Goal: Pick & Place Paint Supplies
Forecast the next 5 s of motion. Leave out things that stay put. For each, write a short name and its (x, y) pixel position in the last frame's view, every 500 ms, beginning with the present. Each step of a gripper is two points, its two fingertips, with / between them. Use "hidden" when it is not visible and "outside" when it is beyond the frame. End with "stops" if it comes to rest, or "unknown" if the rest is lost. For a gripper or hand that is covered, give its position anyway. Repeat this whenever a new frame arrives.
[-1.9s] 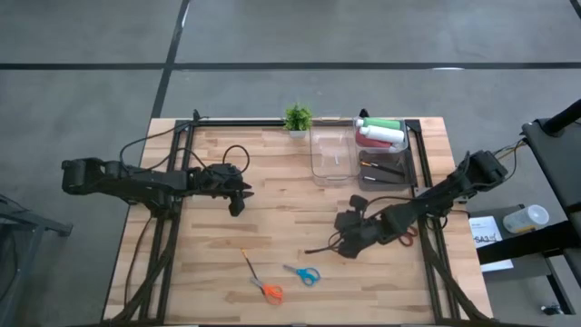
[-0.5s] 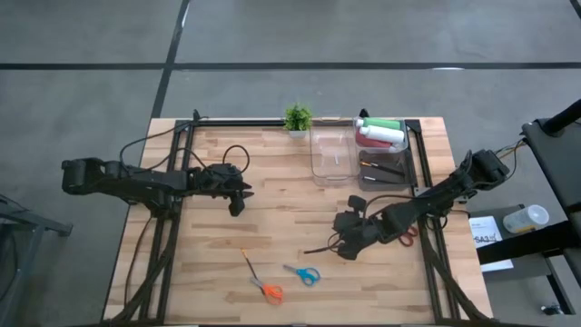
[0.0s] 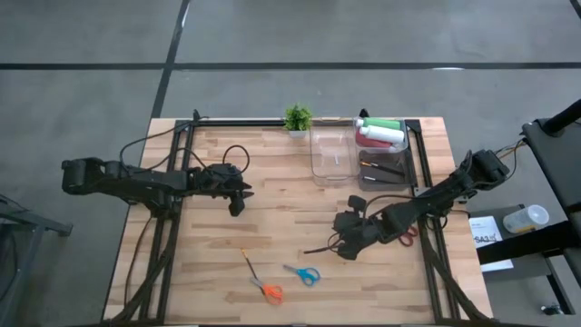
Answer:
robot's left gripper: (252, 188)/(254, 194) (252, 189)/(254, 194) (250, 198)/(255, 198) (248, 214)/(253, 214) (238, 230)/(245, 229) (239, 252)/(246, 250) (238, 253)/(246, 250) (241, 253)/(249, 250) (240, 252)/(248, 249) stops

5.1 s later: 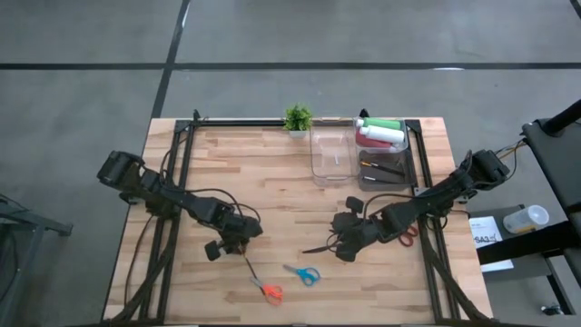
black paintbrush: (252, 271) (252, 271) (253, 268) (262, 257) (267, 248) stops
orange scissors: (269, 291) (269, 291) (269, 288) (275, 279) (273, 274) stops
robot's left gripper: (240, 253)/(243, 251) (240, 252)/(242, 251) (243, 249)/(244, 248) (255, 233)/(256, 233) (267, 225)/(268, 225) (265, 221)/(266, 220) (259, 221)/(266, 219) (261, 223)/(267, 222) (265, 228)/(271, 227) stops

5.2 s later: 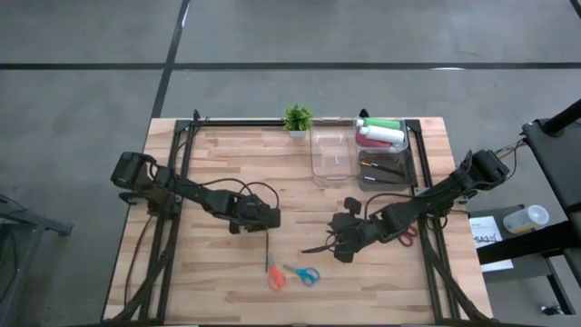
black paintbrush: (267, 248) (280, 245) (293, 241) (305, 239) (311, 237) (316, 236) stops
robot's left gripper: (267, 228)/(267, 228) (272, 218)/(272, 218) (284, 215)/(285, 215) (307, 218)/(307, 218) (314, 216)/(314, 216) (311, 217)/(313, 216) (309, 218)/(315, 216) (294, 210)/(301, 210) (290, 201)/(293, 203) (281, 189)/(282, 192) (253, 186)/(254, 190)

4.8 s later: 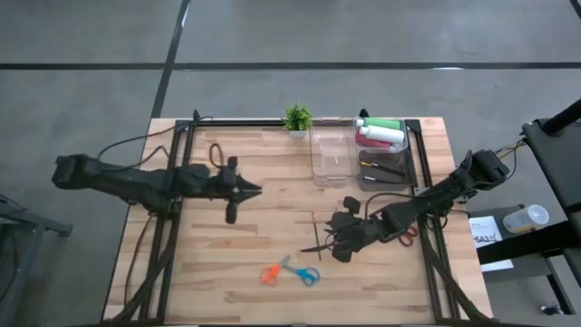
robot's left gripper: (263, 187)/(264, 191) (246, 186)/(246, 189) (246, 188)/(246, 192) (246, 188)/(246, 192) (246, 188)/(246, 192) (246, 189)/(246, 193) stops
robot's right gripper: (325, 230)/(326, 225) (325, 230)/(326, 225) (325, 230)/(326, 225) (325, 230)/(326, 225) (325, 230)/(326, 225) (330, 248)/(330, 243) (327, 249)/(328, 244) (327, 249)/(328, 244) (322, 243)/(322, 238) (313, 216)/(316, 214) (314, 216)/(318, 213)

